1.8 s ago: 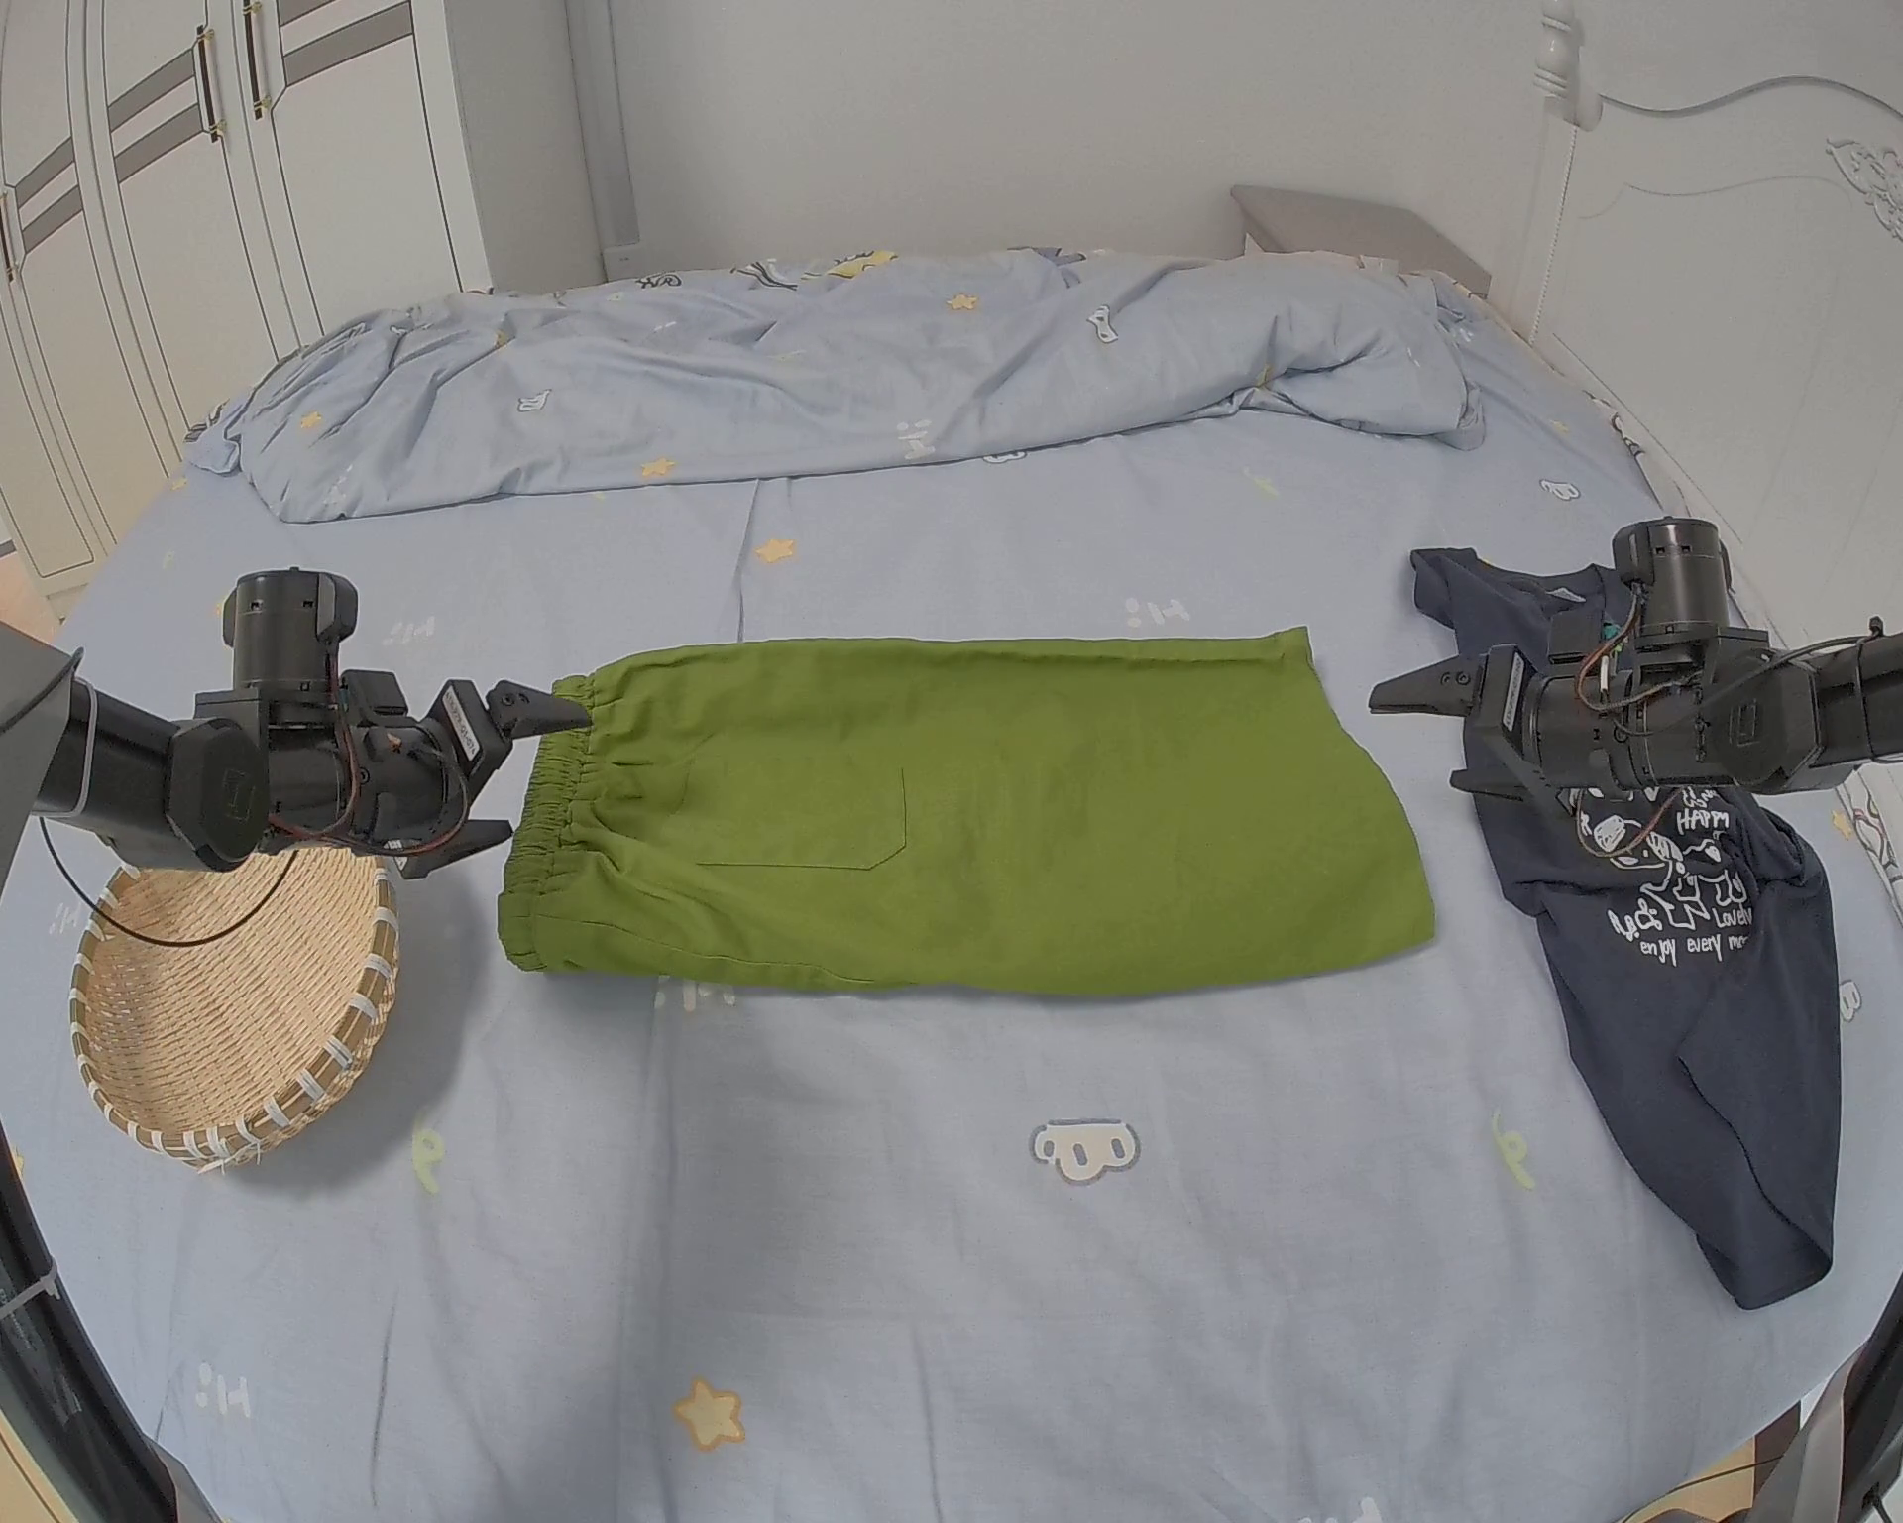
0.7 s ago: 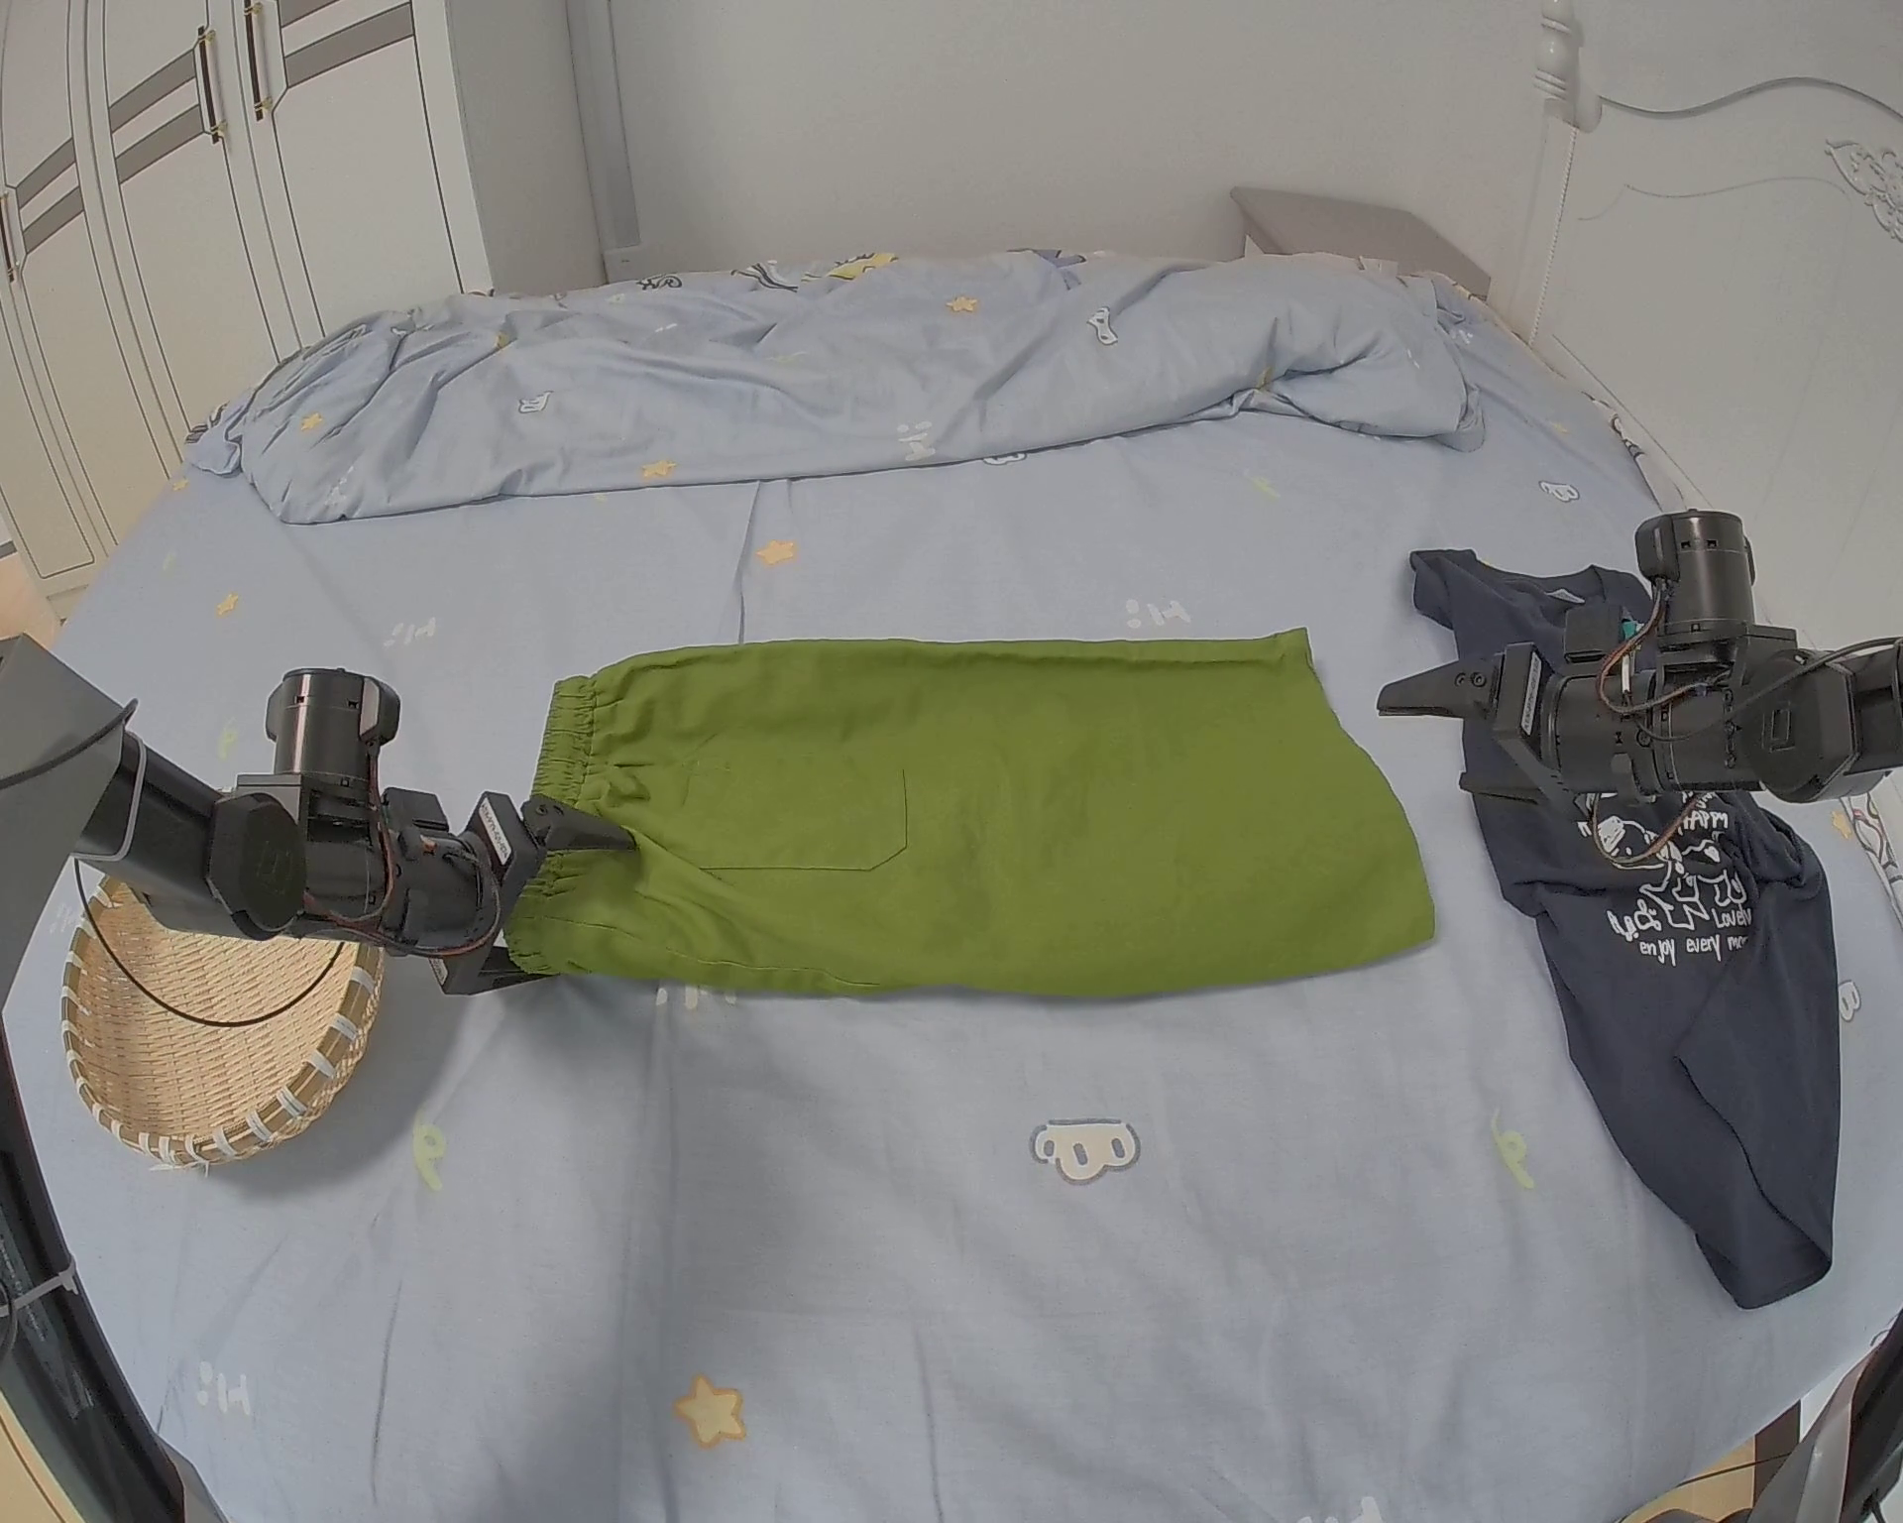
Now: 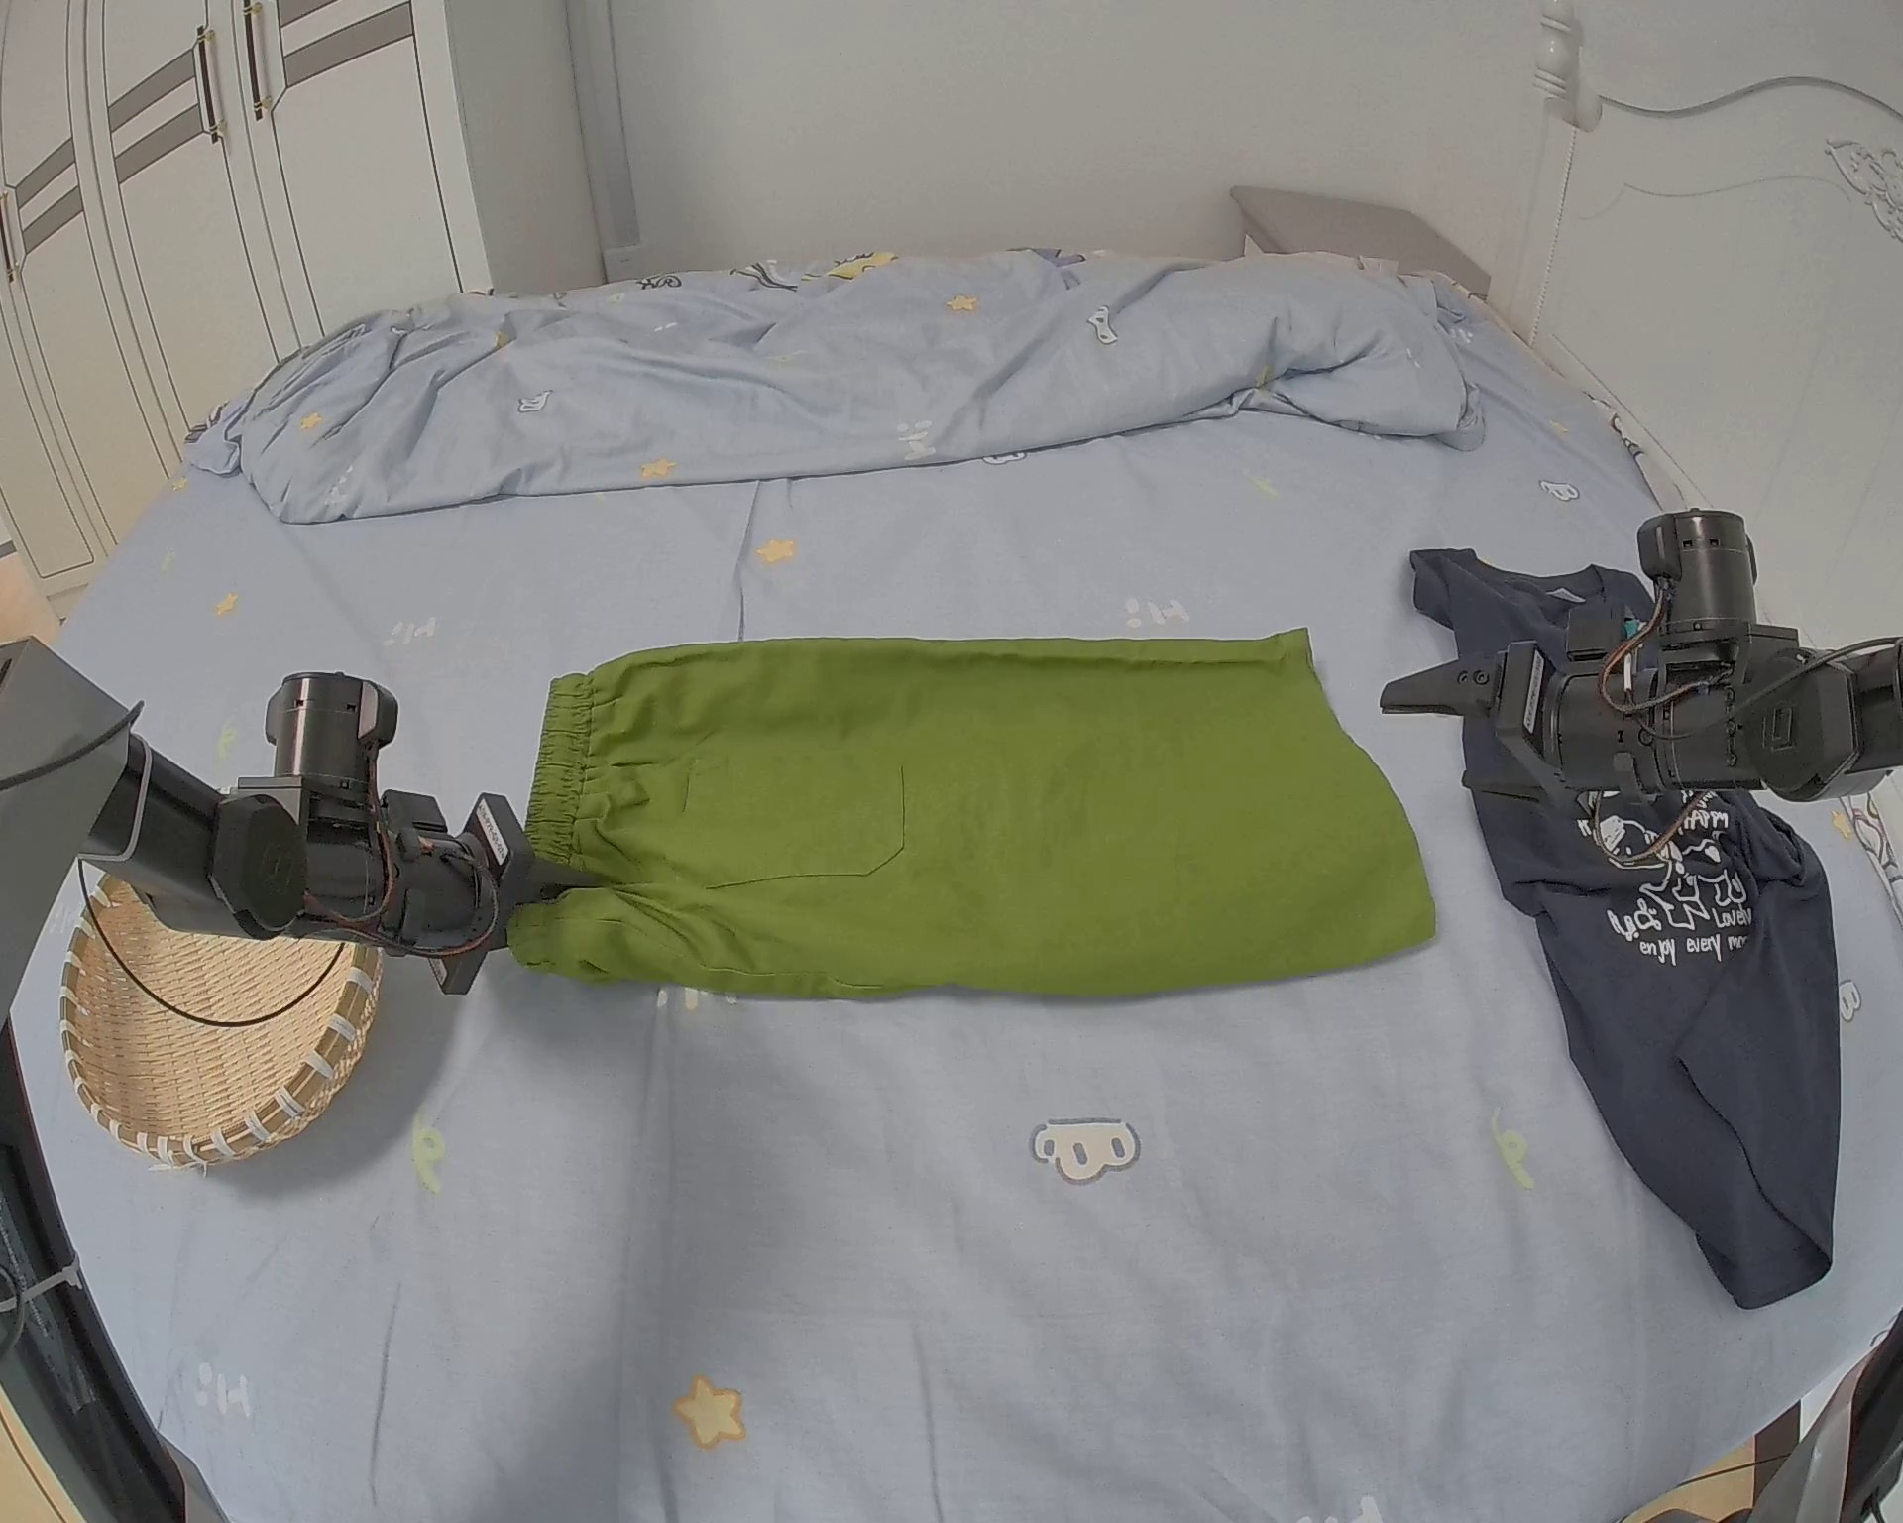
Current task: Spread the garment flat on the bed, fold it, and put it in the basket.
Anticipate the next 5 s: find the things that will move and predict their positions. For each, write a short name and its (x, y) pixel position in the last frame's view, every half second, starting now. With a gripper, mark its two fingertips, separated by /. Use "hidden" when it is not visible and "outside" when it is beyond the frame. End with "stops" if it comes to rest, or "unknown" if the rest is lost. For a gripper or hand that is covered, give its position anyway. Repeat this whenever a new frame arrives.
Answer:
green shorts: (963, 818) (960, 818) (958, 817) (956, 816) (954, 872) (951, 1015) (949, 1158) (937, 1255) (880, 1252) (922, 1243) (1046, 1255)
robot's left gripper: (581, 908)/(596, 883) (572, 889)/(582, 873) (565, 880)/(575, 864) (565, 878)/(575, 862) (563, 878)/(573, 863) (529, 983)/(541, 970) (455, 1235)/(469, 1229) (439, 1325)/(454, 1322) (359, 1253)/(375, 1251) (456, 1123)/(481, 1126) (911, 1100)/(957, 1112)
robot's right gripper: (1388, 702)/(1468, 776) (1379, 771)/(1459, 836) (1309, 806)/(1378, 860) (1317, 841)/(1344, 863) (1340, 831)/(1346, 836) (1390, 907)/(1395, 913) (1451, 1185)/(1457, 1188) (1433, 1276)/(1486, 1286) (1430, 1237)/(1508, 1255) (1440, 1177)/(1515, 1203) (1451, 1147)/(1526, 1176)

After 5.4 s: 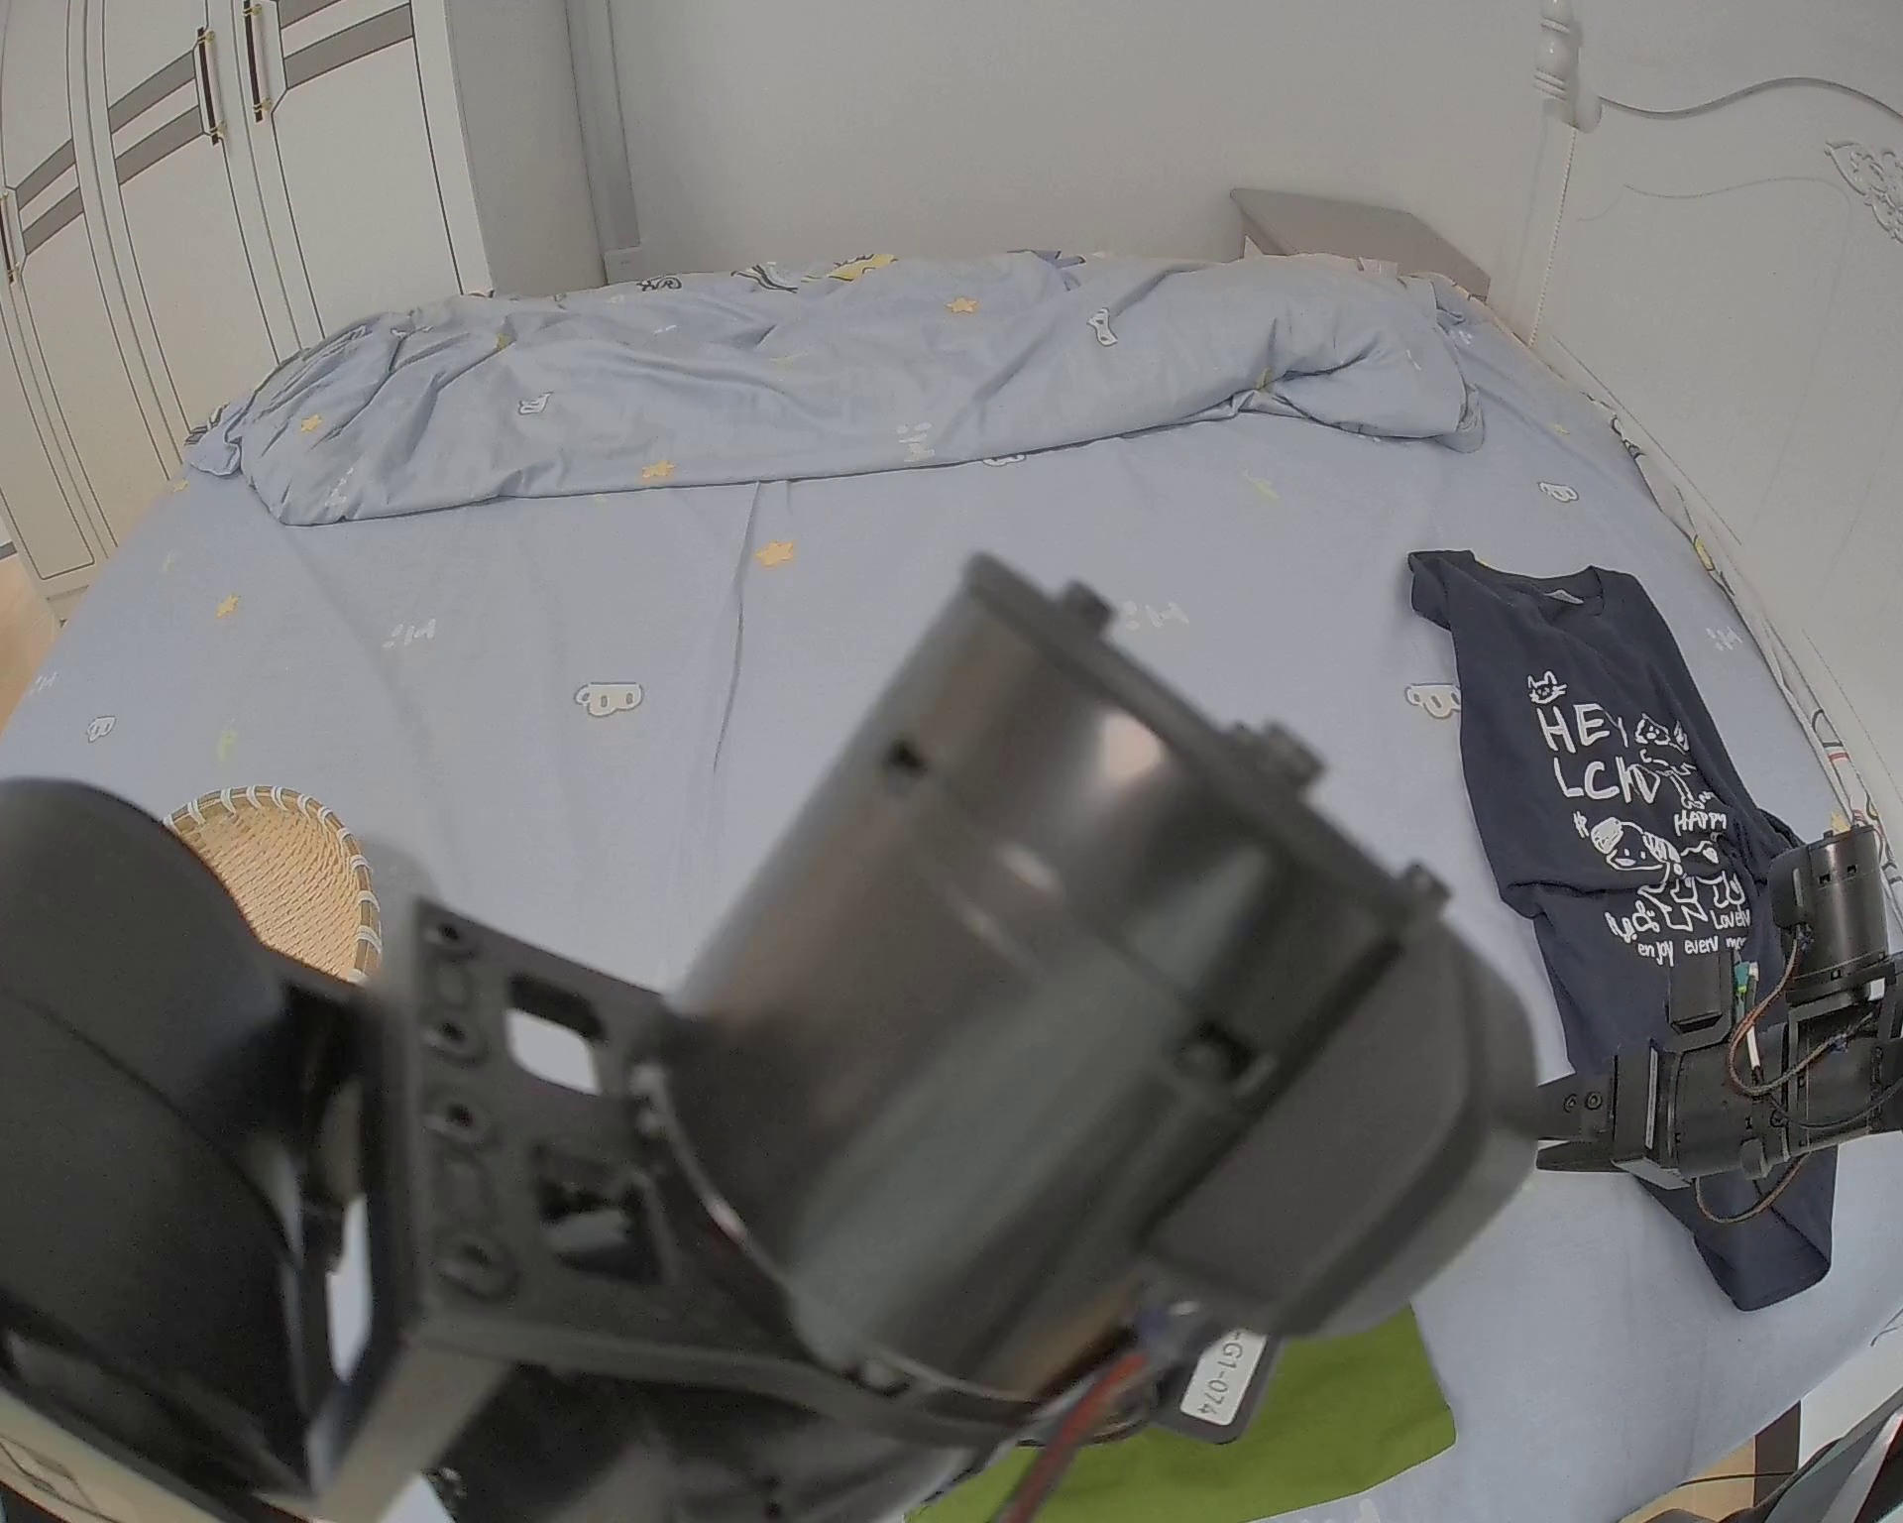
green shorts: (1145, 1264) (1139, 1267) (1136, 1273) (1136, 1273) (1136, 1273) (986, 1230) (837, 1188) (687, 1145) (649, 1123) (568, 1005) (438, 887)
woven wicker basket: (223, 976) (223, 976) (223, 976) (223, 976) (223, 976) (224, 979) (225, 982) (226, 985) (300, 1008) (353, 1025) (360, 1032)
robot's left gripper: (1153, 1157)/(1198, 1170) (1206, 1087)/(1449, 1136) (1092, 1089)/(1360, 1088) (777, 1125)/(935, 1087) (902, 1252)/(1055, 1224) (1003, 1253)/(1037, 1245) (882, 1215)/(899, 1210) (584, 1053)/(601, 1047) (587, 1061)/(605, 1056) (541, 908)/(557, 908) (316, 735)/(329, 730)
robot's right gripper: (1465, 1127)/(1541, 1157) (1481, 1113)/(1555, 1146) (1494, 1088)/(1567, 1125) (1471, 993)/(1541, 1044) (1474, 975)/(1543, 1029) (1476, 972)/(1545, 1026) (1466, 946)/(1535, 1003) (1424, 942)/(1496, 1001) stops

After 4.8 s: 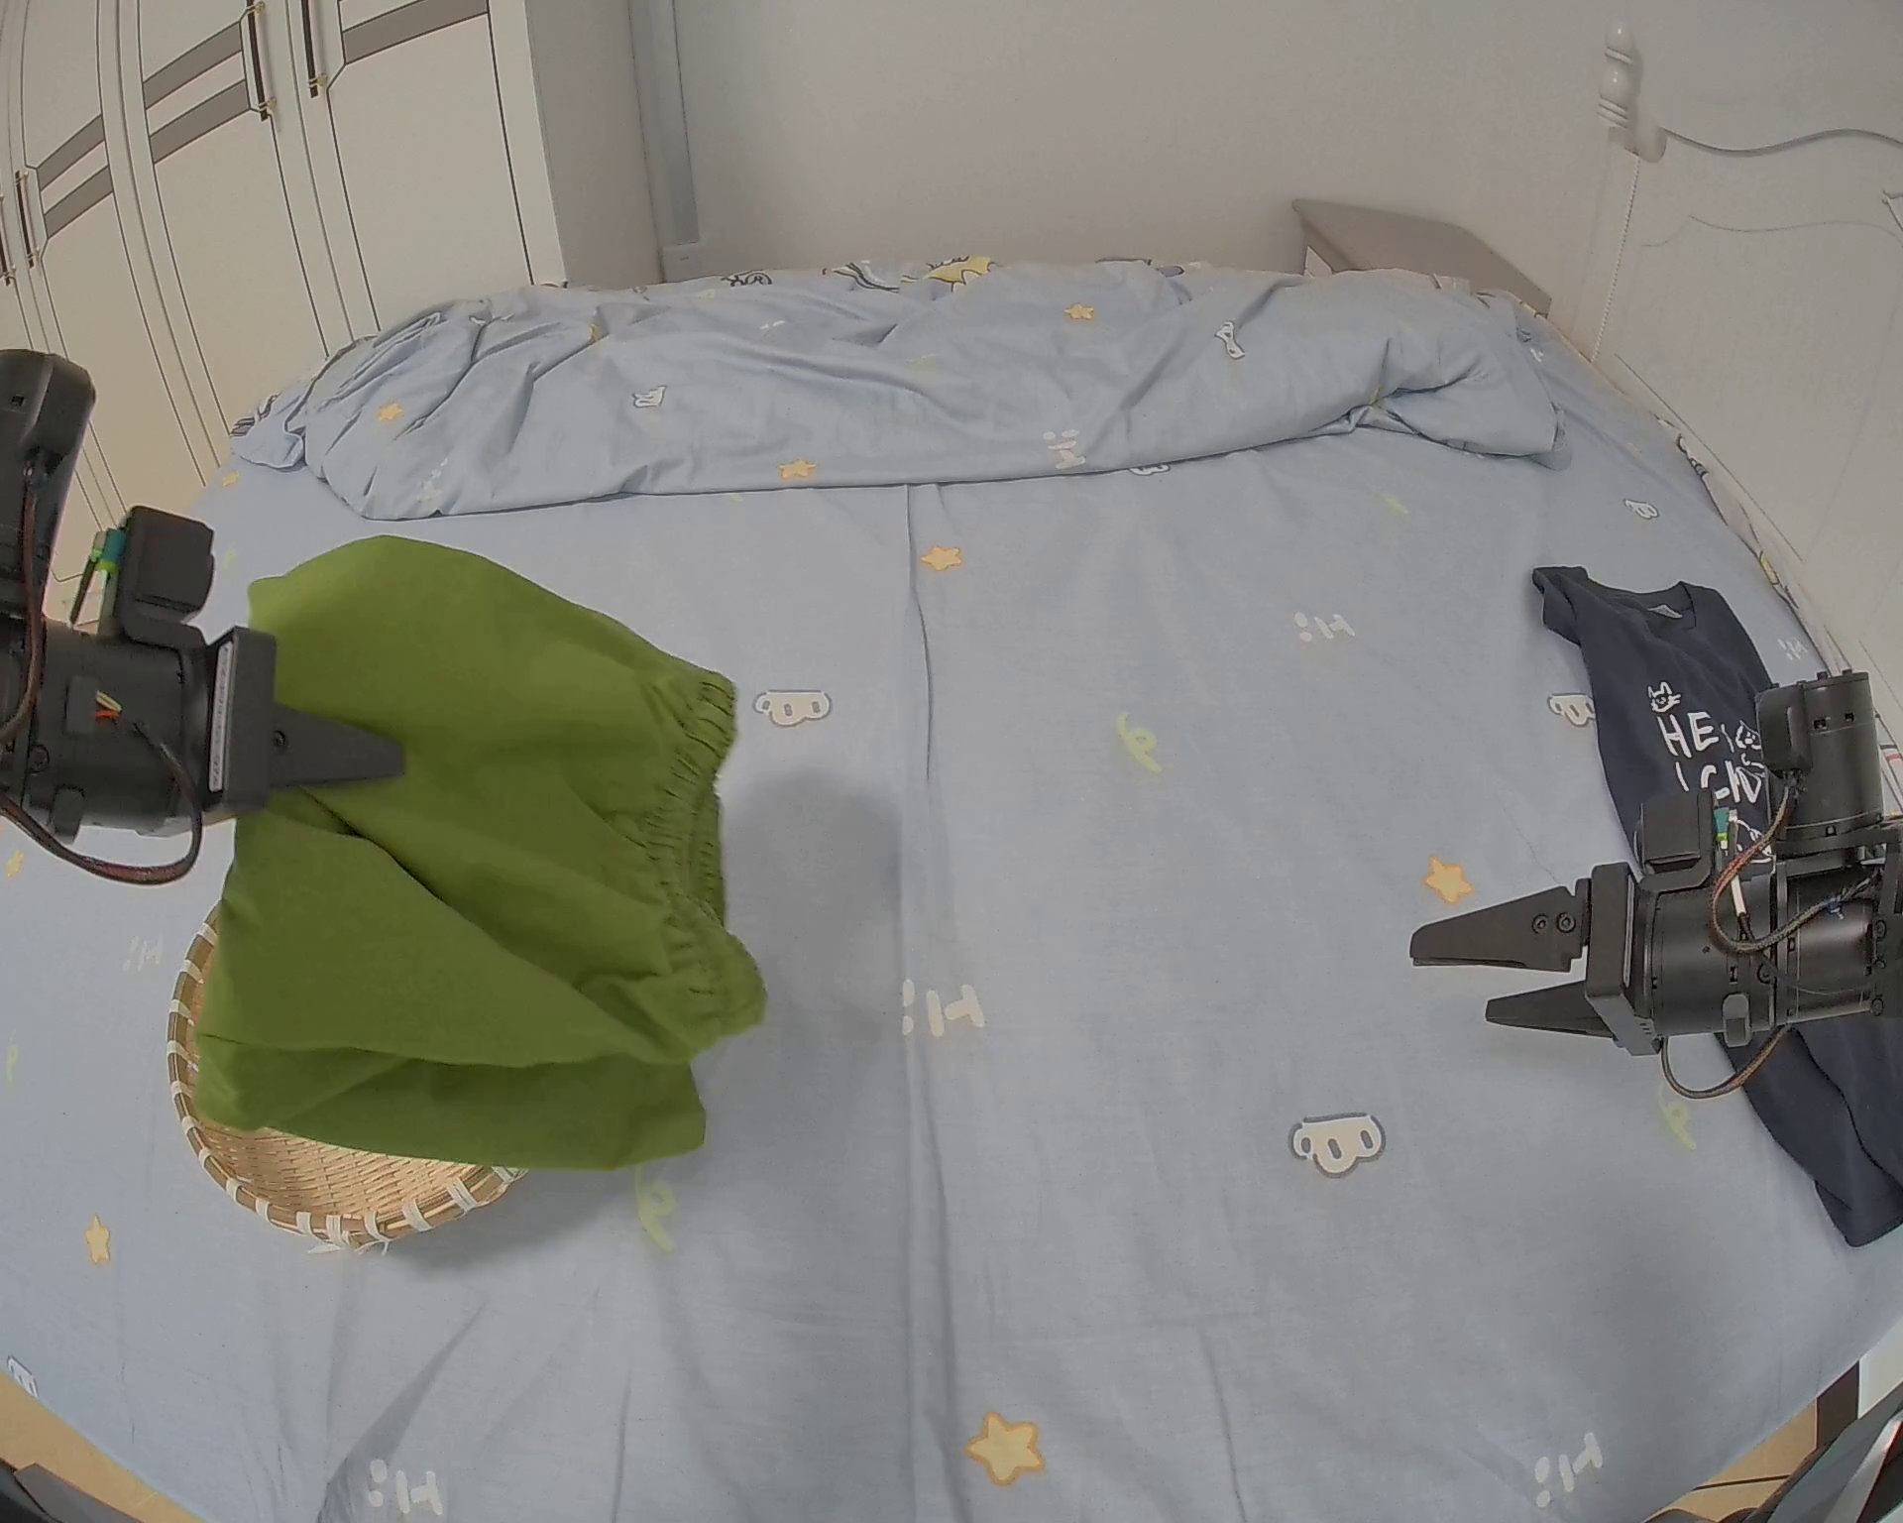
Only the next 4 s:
green shorts: (470, 872) (435, 932) (435, 995) (384, 1014) stops
woven wicker basket: (360, 1032) (359, 1029) (343, 1028) (309, 1038) stops
robot's left gripper: (388, 754)/(402, 751) (313, 851)/(325, 846) (294, 986)/(306, 983) (250, 1022)/(264, 1022) (197, 992)/(321, 982) (121, 917)/(249, 899) (58, 1094)/(177, 1112) (129, 1340)/(260, 1426) (37, 1234)/(161, 1306)
robot's right gripper: (1418, 949)/(1491, 1009) (1419, 948)/(1491, 1007) (1417, 956)/(1490, 1014) (1407, 969)/(1481, 1023) (1406, 970)/(1480, 1024) (1444, 987)/(1522, 1015) (1717, 1194)/(1772, 1134) (1752, 1360)/(1832, 1261) (1763, 1274)/(1866, 1198)

